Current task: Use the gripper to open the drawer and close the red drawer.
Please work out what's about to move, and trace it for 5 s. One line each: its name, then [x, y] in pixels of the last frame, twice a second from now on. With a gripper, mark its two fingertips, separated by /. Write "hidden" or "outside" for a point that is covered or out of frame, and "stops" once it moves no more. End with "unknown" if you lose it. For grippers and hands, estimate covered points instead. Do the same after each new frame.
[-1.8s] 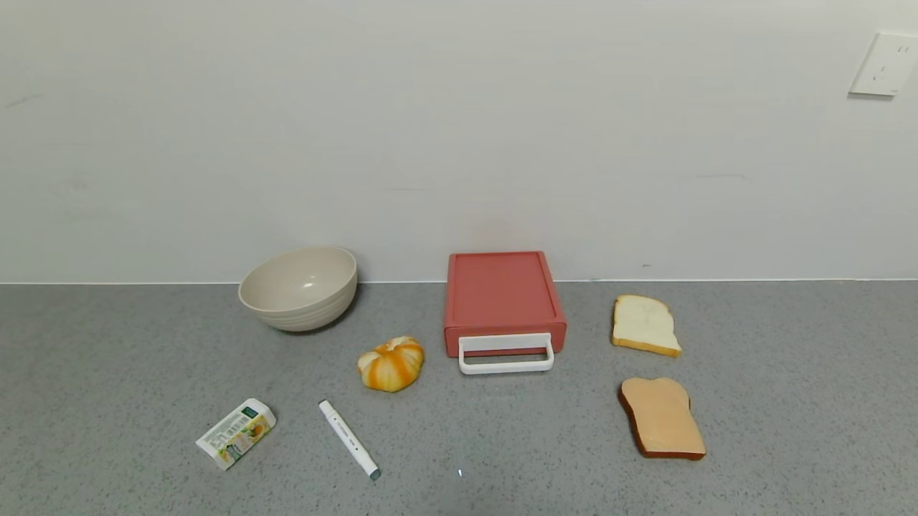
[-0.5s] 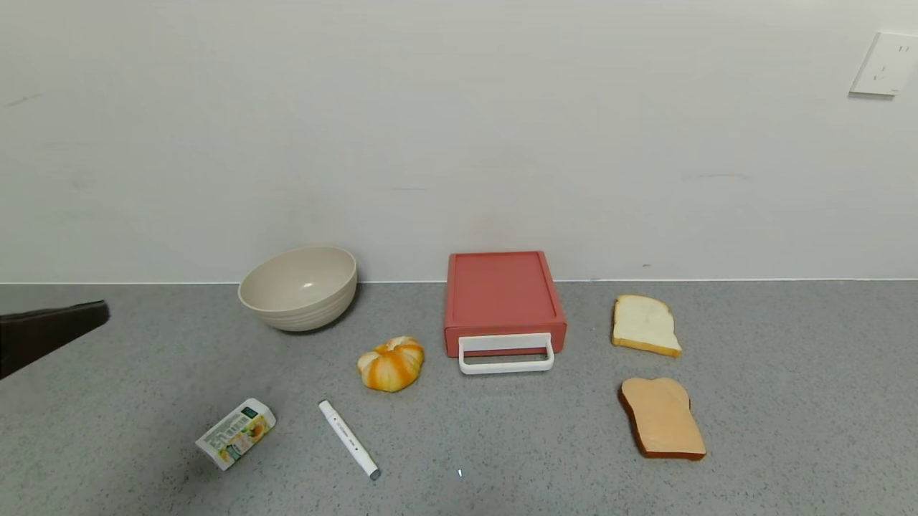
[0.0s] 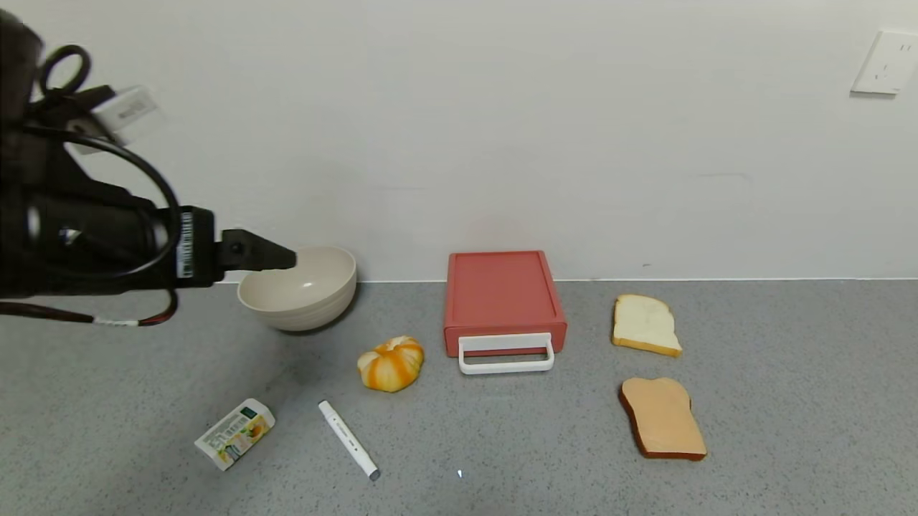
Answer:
black robot gripper: [294, 255]/[296, 262] [411, 275]/[415, 281] [476, 297]/[483, 300] [483, 305]/[492, 307] [488, 318]/[497, 319] [494, 333]/[503, 333] [500, 344]/[508, 344] [502, 352]/[511, 352] [502, 357]/[511, 357] [502, 364]/[511, 364] [502, 374]/[511, 374]

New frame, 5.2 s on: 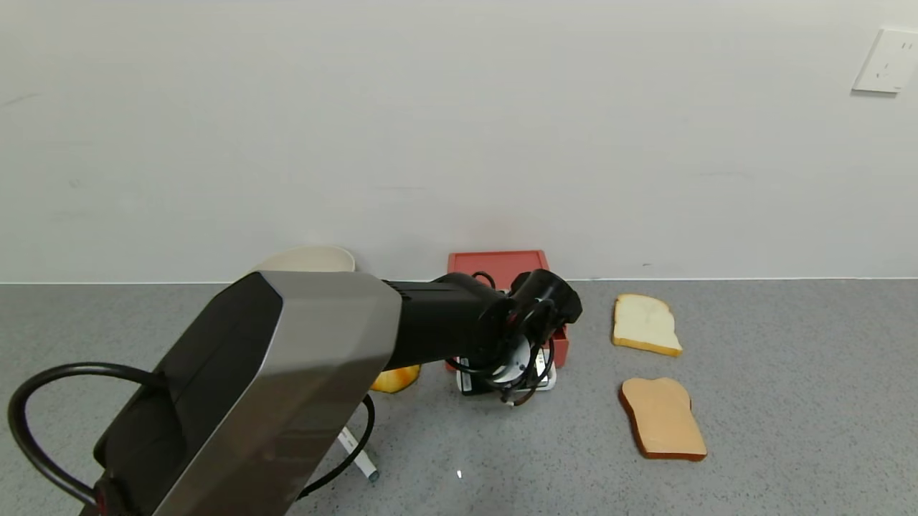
red drawer with white handle: [506, 325] [508, 336] [509, 347] [514, 375] [517, 396] [518, 409] stops
black robot gripper: [502, 378]/[511, 378] [504, 393]/[513, 393] [506, 407]/[515, 407] [512, 446]/[520, 446] [515, 477]/[524, 477] [516, 491]/[525, 491] [515, 475]/[524, 475] [513, 456]/[522, 456] [508, 431]/[517, 431] [509, 416]/[517, 419] [476, 398]/[480, 404]

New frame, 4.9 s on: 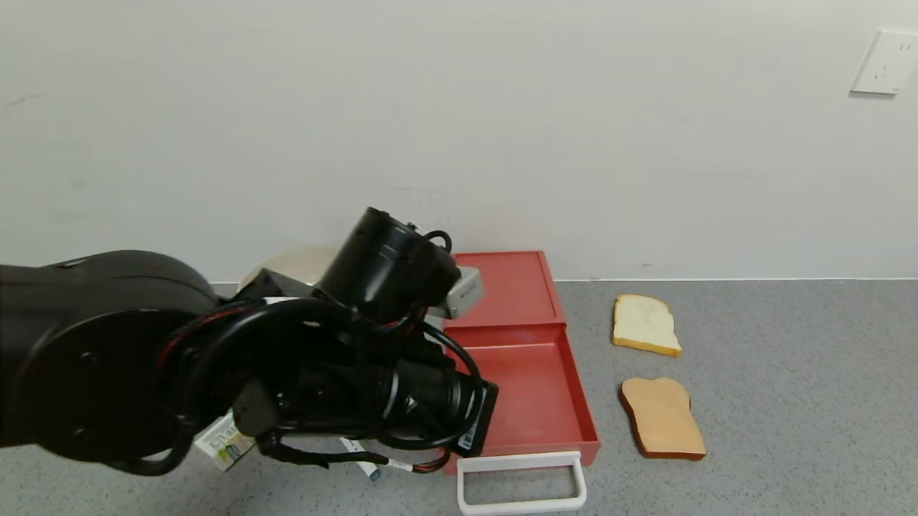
black robot gripper: [480, 401]/[485, 407] [446, 381]/[448, 387] [427, 383]/[429, 388] [427, 383]/[429, 388] [427, 385]/[429, 391] [443, 379]/[445, 385] [451, 396]/[455, 402] [472, 404]/[479, 408] [501, 443]/[509, 445] [510, 470]/[518, 471] [516, 494]/[524, 494]

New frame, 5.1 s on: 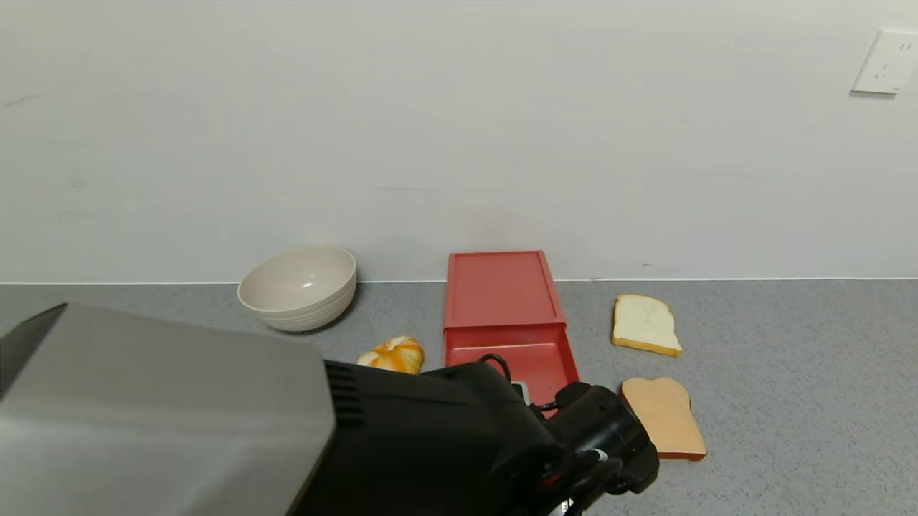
red drawer with white handle: [518, 409] [518, 409] [518, 409] [518, 409] [518, 406] [517, 396] [515, 384] [514, 375] [512, 361] [510, 352] [509, 345]
black robot gripper: [516, 497]/[525, 497] [520, 505]/[529, 505] [524, 513]/[532, 513] [526, 514]/[535, 514] [525, 503]/[534, 503] [523, 490]/[531, 490] [521, 474]/[530, 474] [516, 460]/[525, 460] [512, 440]/[521, 440] [511, 425]/[520, 425] [511, 415]/[519, 415]

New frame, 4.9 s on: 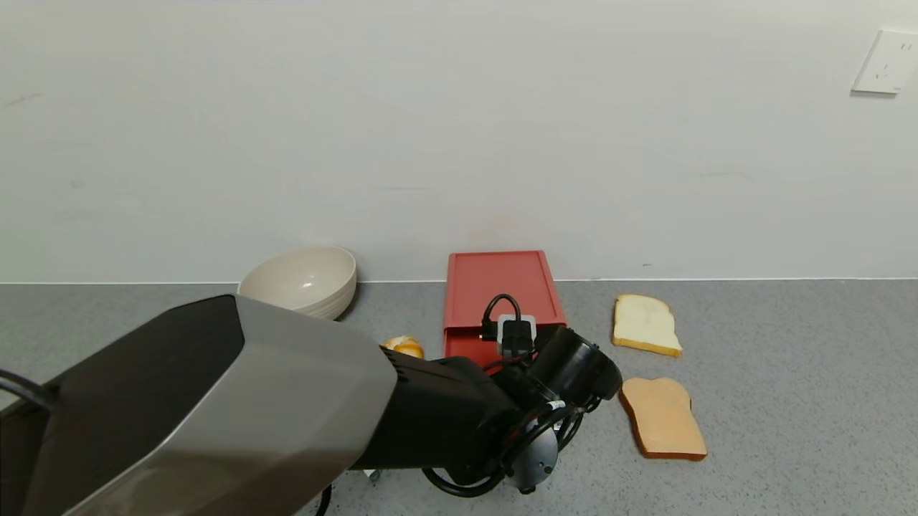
red drawer with white handle: [509, 348] [508, 336] [507, 330] [506, 323] [505, 317] stops
black robot gripper: [512, 420]/[521, 420] [508, 404]/[516, 404] [506, 394]/[514, 394] [503, 384]/[512, 384] [500, 376]/[509, 376] [498, 369]/[507, 369] [498, 368]/[506, 368] [497, 347]/[509, 349] [462, 330]/[479, 333] [419, 315]/[441, 320] [380, 310]/[413, 323]

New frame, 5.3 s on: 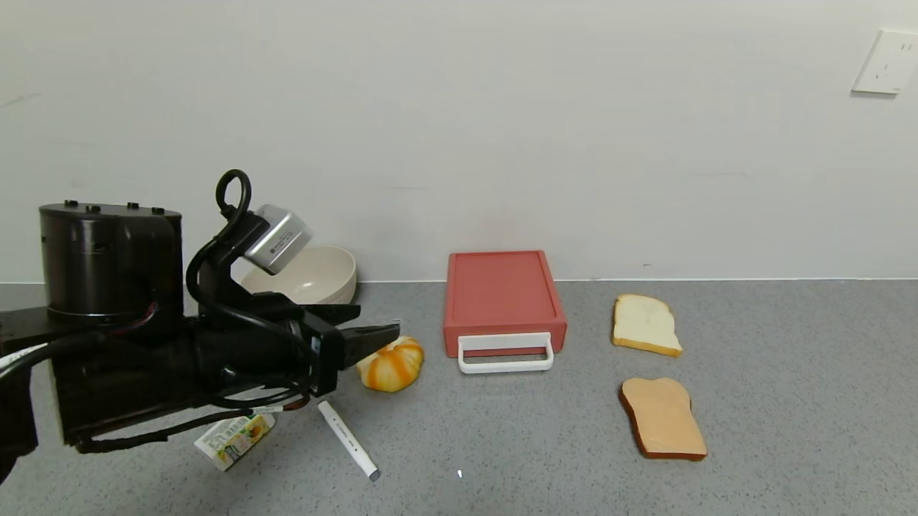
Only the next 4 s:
black robot gripper: [360, 310]/[400, 330] [325, 309]/[378, 344] [251, 320]/[321, 364] [152, 352]/[238, 402] [49, 380]/[155, 426] outside outside outside outside

